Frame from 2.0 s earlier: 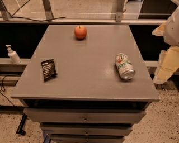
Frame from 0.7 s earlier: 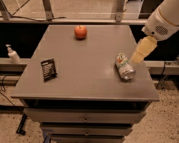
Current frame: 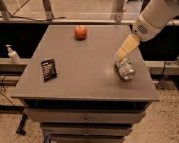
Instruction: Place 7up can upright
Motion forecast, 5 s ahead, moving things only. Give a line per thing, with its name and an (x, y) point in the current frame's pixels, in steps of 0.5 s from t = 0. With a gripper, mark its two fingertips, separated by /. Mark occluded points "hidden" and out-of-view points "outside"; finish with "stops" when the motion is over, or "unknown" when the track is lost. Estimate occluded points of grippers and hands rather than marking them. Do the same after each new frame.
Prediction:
7up can: (125, 66) (125, 66) (125, 66) (125, 66) (125, 66) (124, 68) (121, 71) (122, 72) (123, 72) (131, 64) (141, 51)
robot gripper with yellow fingers: (117, 59)/(138, 32) (115, 56)/(139, 34) (113, 55)/(140, 38) (105, 55)/(140, 46) (96, 57)/(135, 52) (95, 65)/(128, 61) (103, 73)/(125, 66) (106, 72)/(125, 66) (109, 70)/(125, 65) (116, 62)/(131, 56) (126, 44)/(138, 40)

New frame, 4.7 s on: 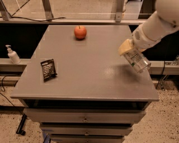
7up can: (136, 59) (143, 47) (143, 38) (139, 32) (140, 34) (138, 34) (131, 32) (126, 31) (124, 33) (123, 40) (122, 47)
robot gripper with yellow fingers: (120, 54)/(135, 50) (129, 39)/(139, 35) (131, 26)/(139, 24) (130, 17)/(136, 16) (131, 18)/(138, 17) (133, 19)/(140, 18) (127, 20)/(134, 16) (119, 20)/(127, 15) (117, 22)/(125, 16) (116, 31)/(124, 24) (115, 40)/(122, 32)

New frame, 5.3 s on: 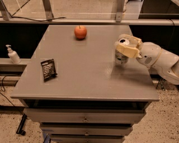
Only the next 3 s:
7up can: (123, 51) (123, 56) (123, 58) stops
robot gripper with yellow fingers: (116, 45)/(122, 36) (116, 49)/(122, 41) (117, 51)/(122, 43) (116, 51)/(121, 43) (115, 52)/(122, 42) (117, 57)/(127, 41) (126, 58)/(137, 38)

